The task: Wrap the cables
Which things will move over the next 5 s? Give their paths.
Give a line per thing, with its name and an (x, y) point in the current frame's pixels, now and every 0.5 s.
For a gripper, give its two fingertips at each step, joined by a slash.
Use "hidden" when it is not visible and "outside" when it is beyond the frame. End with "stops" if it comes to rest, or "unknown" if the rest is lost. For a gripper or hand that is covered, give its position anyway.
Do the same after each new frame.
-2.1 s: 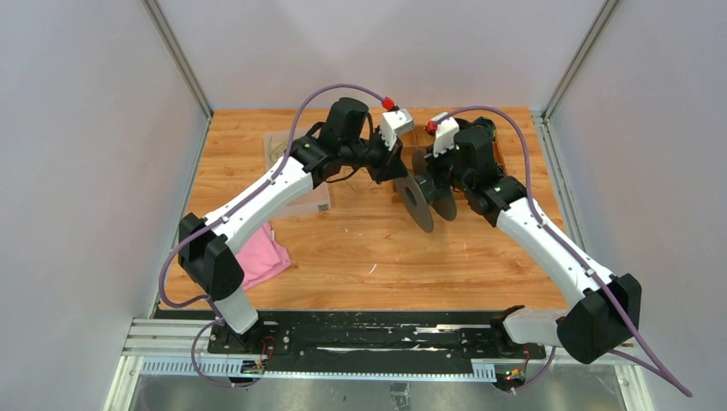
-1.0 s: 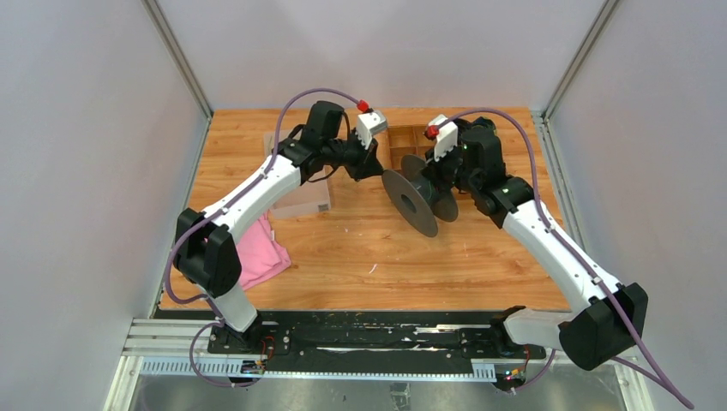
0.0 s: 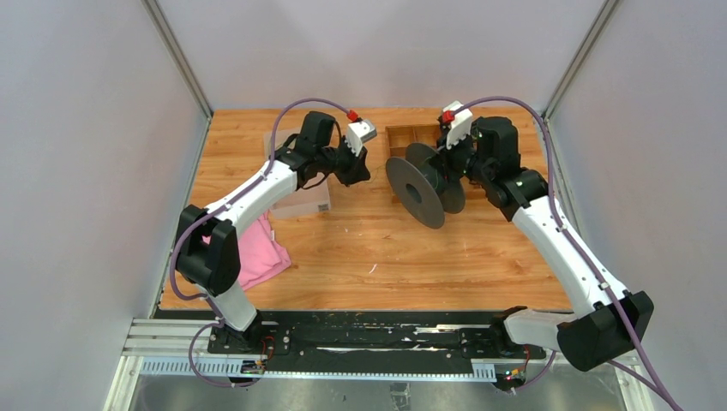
dark grey spool: (425, 185) (423, 177) (421, 155) (424, 159) (423, 175) (414, 187) (411, 193) (411, 193) (411, 190) (414, 177) (417, 169)
robot's left gripper: (369, 175)/(370, 176) (373, 169)/(373, 169) (376, 170)/(376, 170) (367, 172)/(371, 175) (350, 152)/(361, 178) (363, 169)/(365, 199) (376, 178)/(377, 203) (377, 186)/(379, 202) (379, 196)/(379, 196) (376, 189)/(378, 195) (368, 185)/(374, 204)
robot's right gripper: (430, 160)/(431, 159) (430, 151)/(431, 151) (436, 129)/(437, 129) (437, 133)/(439, 133) (431, 148)/(432, 147) (420, 157)/(421, 156) (417, 162)/(417, 161) (417, 163)/(417, 163) (418, 161)/(419, 161) (426, 144)/(427, 143) (430, 139)/(431, 139)

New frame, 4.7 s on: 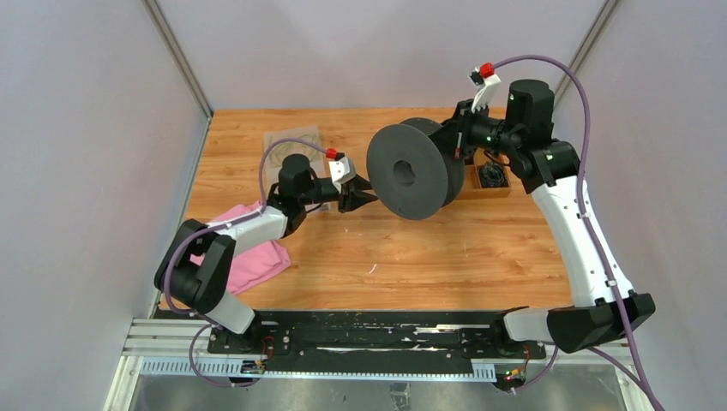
dark grey spool: (416, 168) (418, 171) (419, 176) (419, 180) (423, 169) (428, 161) (432, 164) (434, 168) (436, 170) (429, 177) (426, 186)
robot's left gripper: (376, 188)/(378, 198) (364, 170)/(372, 195) (378, 168)/(385, 198) (390, 182)/(392, 191) (390, 193)/(390, 193) (399, 209)/(399, 209) (416, 217)/(416, 217) (417, 226)/(417, 226) (422, 229)/(422, 230) (424, 221)/(424, 221) (420, 230)/(420, 230)
robot's right gripper: (427, 139)/(428, 139) (431, 140)/(432, 140) (434, 150)/(435, 150) (432, 152)/(433, 152) (438, 145)/(439, 146) (447, 134)/(448, 134) (450, 139)/(451, 139) (451, 150)/(452, 150) (454, 148)/(455, 148) (444, 153)/(445, 152) (433, 160)/(434, 160)

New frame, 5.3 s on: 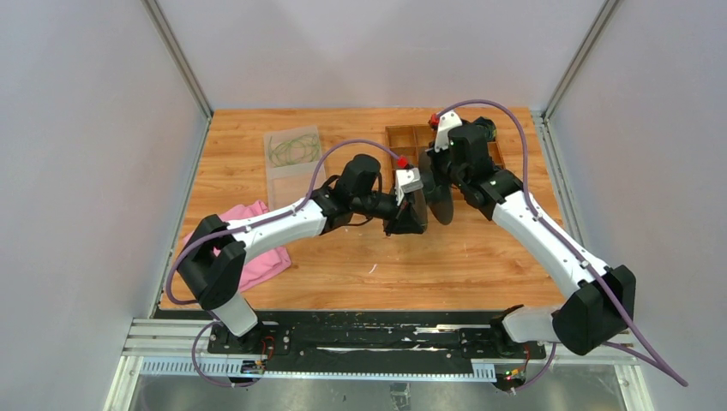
dark grey spool: (428, 191) (427, 199) (428, 201) (427, 201) (427, 198) (430, 189) (434, 183) (440, 181) (439, 185) (435, 194) (430, 205)
robot's left gripper: (424, 231)/(424, 231) (425, 228)/(425, 228) (423, 228)/(423, 228) (422, 225)/(422, 225) (423, 221)/(423, 221) (424, 212)/(424, 212) (423, 204)/(423, 204) (420, 209)/(420, 209) (422, 204)/(422, 204) (420, 194)/(420, 194) (411, 198)/(411, 198)
robot's right gripper: (434, 165)/(435, 165) (428, 172)/(429, 172) (427, 176)/(428, 175) (423, 176)/(424, 175) (426, 171)/(427, 171) (434, 163)/(435, 162) (436, 152)/(437, 152) (442, 156)/(443, 155) (439, 159)/(440, 158) (432, 169)/(433, 168) (422, 185)/(423, 184)

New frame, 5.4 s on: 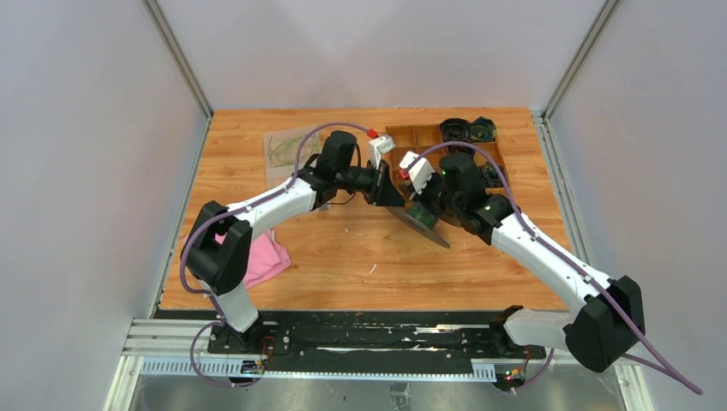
dark grey spool: (426, 212) (419, 217) (416, 220) (414, 223) (416, 221) (418, 214) (418, 198) (413, 182) (414, 181) (419, 171) (428, 169)
robot's left gripper: (404, 203)/(404, 203) (399, 203)/(399, 203) (398, 203)/(398, 203) (396, 203)/(396, 204) (391, 203)/(391, 205) (384, 196)/(385, 198) (358, 195)/(362, 203) (369, 206)/(373, 215) (378, 217)/(378, 218) (390, 221)/(390, 221) (417, 217)/(417, 217)
robot's right gripper: (418, 193)/(419, 192) (415, 196)/(415, 195) (413, 197)/(414, 196) (411, 199)/(412, 198) (412, 195)/(413, 194) (419, 191)/(420, 191) (421, 172)/(422, 172) (422, 155)/(423, 155) (423, 155)/(423, 155) (432, 146)/(433, 146) (442, 148)/(443, 148)

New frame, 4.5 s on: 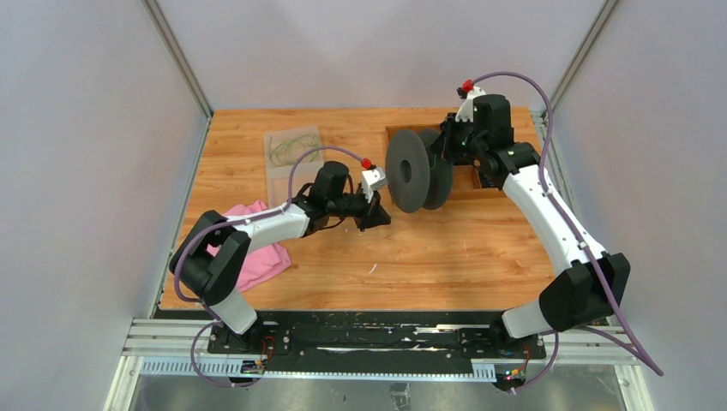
dark grey spool: (419, 170) (429, 169) (427, 177) (422, 184) (417, 189) (414, 189) (410, 185) (412, 185) (416, 187) (419, 189) (422, 190)
robot's left gripper: (391, 221)/(391, 221) (418, 216)/(418, 216) (424, 204)/(424, 204) (422, 202)/(422, 202) (415, 206)/(415, 206) (410, 206)/(410, 206) (406, 203)/(406, 203) (408, 201)/(408, 201) (410, 199)/(410, 199) (413, 204)/(414, 205) (404, 203)/(407, 209)
robot's right gripper: (432, 146)/(433, 146) (443, 148)/(444, 148) (437, 153)/(438, 153) (426, 158)/(428, 158) (416, 163)/(417, 162) (411, 163)/(412, 163) (413, 162)/(414, 161) (416, 161)/(417, 161) (419, 161)/(420, 161) stops

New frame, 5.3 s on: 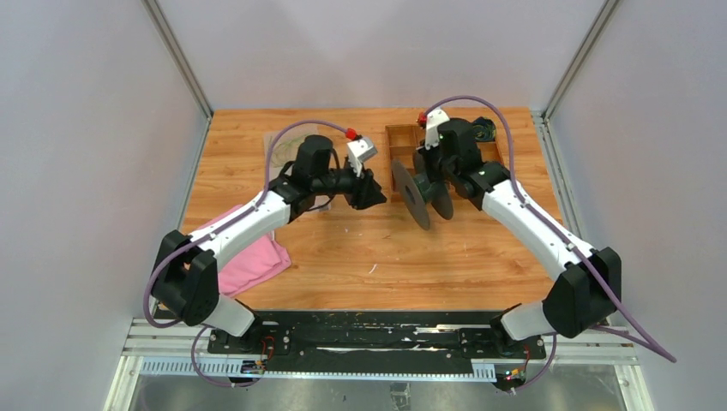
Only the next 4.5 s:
dark grey spool: (423, 191) (420, 171) (419, 179) (419, 179) (422, 172) (426, 166) (426, 176) (425, 194) (420, 206) (416, 212)
robot's left gripper: (382, 190)/(388, 199) (370, 179)/(376, 196) (372, 195)/(372, 206) (371, 211)/(371, 212) (375, 221)/(375, 221) (416, 232)/(416, 232) (434, 200)/(434, 200) (418, 184)/(418, 184) (410, 188)/(410, 188) (399, 196)/(399, 196)
robot's right gripper: (427, 164)/(428, 164) (428, 144)/(429, 144) (426, 151)/(427, 151) (425, 152)/(427, 151) (430, 150)/(431, 149) (433, 140)/(435, 140) (429, 157)/(430, 156) (422, 168)/(423, 167) (413, 180)/(414, 179) (410, 188)/(411, 186)

